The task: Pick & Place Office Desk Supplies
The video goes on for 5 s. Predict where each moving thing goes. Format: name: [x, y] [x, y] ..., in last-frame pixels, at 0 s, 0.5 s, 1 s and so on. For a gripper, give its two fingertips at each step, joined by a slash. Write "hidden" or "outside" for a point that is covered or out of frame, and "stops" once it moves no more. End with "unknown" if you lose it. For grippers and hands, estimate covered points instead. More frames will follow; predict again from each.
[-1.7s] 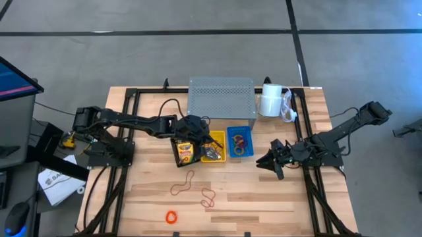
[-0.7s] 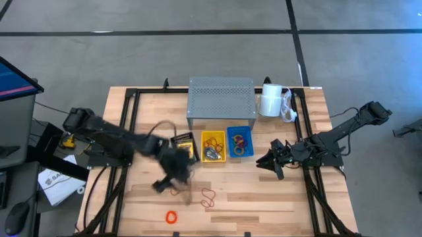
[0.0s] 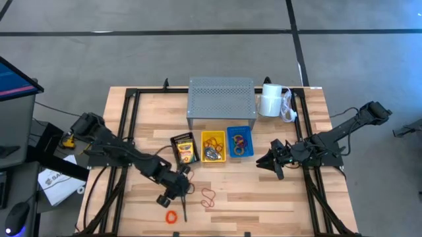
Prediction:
long red rubber band: [183, 184] hidden hidden hidden hidden hidden hidden [200, 165] [209, 147] [212, 151] [212, 152]
robot's left gripper: [185, 189]/[180, 196] [184, 184]/[183, 191] [185, 182]/[185, 190] [183, 184]/[183, 191] [182, 190]/[182, 190] [183, 191]/[183, 191] [186, 186]/[186, 186] [201, 168]/[201, 168] [207, 143]/[207, 143] [211, 148]/[211, 148] [212, 145]/[212, 145]

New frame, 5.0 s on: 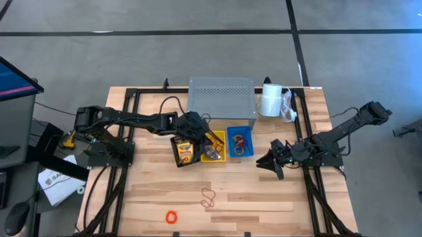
robot's left gripper: [212, 145]/[212, 145] [213, 142]/[214, 146] [216, 147]/[215, 154] [206, 191]/[201, 199] [209, 201]/[204, 209] [209, 196]/[202, 205] [208, 196]/[201, 205] [206, 195]/[201, 201] [204, 198]/[204, 198] [207, 197]/[207, 197] [211, 204]/[207, 209]

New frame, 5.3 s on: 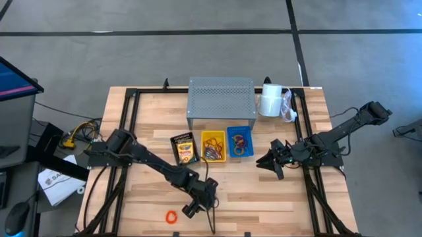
twisted red rubber band: hidden hidden hidden hidden hidden [214, 184] [216, 168] [217, 156] [216, 153] stops
robot's left gripper: [210, 204]/[204, 212] [211, 201]/[205, 208] [208, 202]/[208, 202] [210, 197]/[210, 197] [211, 197]/[211, 197] [214, 192]/[214, 192] [218, 172]/[218, 172] [219, 148]/[219, 148] [217, 136]/[217, 136] [217, 136]/[217, 136] [216, 137]/[216, 142]

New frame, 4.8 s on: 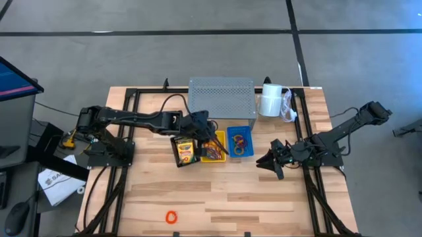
orange hair tie: [171, 217] [171, 217] [171, 217] [171, 217] [171, 217] hidden hidden hidden hidden hidden [211, 189]
robot's left gripper: [216, 137]/[216, 138] [214, 138]/[214, 148] [214, 153]/[212, 163] [184, 198]/[174, 206] [179, 209]/[170, 217] [180, 216]/[172, 222] [178, 210]/[171, 216] [175, 214]/[175, 214] [178, 208]/[178, 208] [197, 193]/[197, 193] [211, 183]/[211, 183]
robot's right gripper: [256, 166]/[256, 162] [256, 166]/[256, 162] [256, 166]/[256, 162] [256, 166]/[256, 162] [256, 166]/[256, 162] [256, 166]/[256, 162] [256, 166]/[256, 162] [256, 166]/[256, 162] [256, 166]/[256, 162] [256, 166]/[256, 162] [253, 152]/[253, 150]

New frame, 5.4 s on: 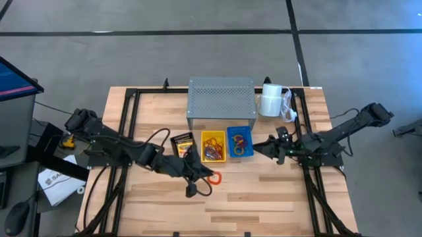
orange hair tie: [214, 178] [218, 165] [215, 161] [214, 161] [215, 161] [218, 159] [227, 153] [237, 147] [239, 144] stops
robot's left gripper: [213, 173]/[213, 173] [217, 162]/[217, 162] [215, 157]/[215, 157] [215, 157]/[215, 158] [215, 157]/[215, 157] [216, 157]/[216, 158] [212, 151]/[212, 160] [199, 145]/[199, 154] stops
robot's right gripper: [253, 148]/[252, 146] [237, 159]/[237, 157] [223, 166]/[224, 162] [217, 162]/[219, 156] [217, 161]/[219, 157] [218, 160]/[218, 159] [219, 160]/[219, 159] [237, 146]/[237, 146] [241, 143]/[241, 143] [236, 148]/[237, 146] [238, 145]/[242, 140]

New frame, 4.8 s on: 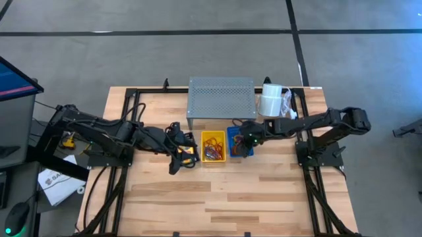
orange hair tie: [239, 144] hidden hidden hidden hidden hidden hidden hidden hidden hidden [247, 126]
blue plastic basket: [240, 142] [240, 142] [240, 142] [240, 142] [241, 142] [242, 143] [244, 144] [243, 152] [245, 144] [246, 132] [247, 123]
robot's right gripper: [238, 146]/[241, 142] [234, 153]/[235, 148] [240, 162]/[240, 157] [240, 163]/[240, 154] [242, 163]/[243, 155] [243, 159]/[243, 155] [245, 161]/[245, 161] [243, 169]/[243, 169] [243, 170]/[243, 170] [248, 156]/[248, 156] [246, 141]/[246, 141]

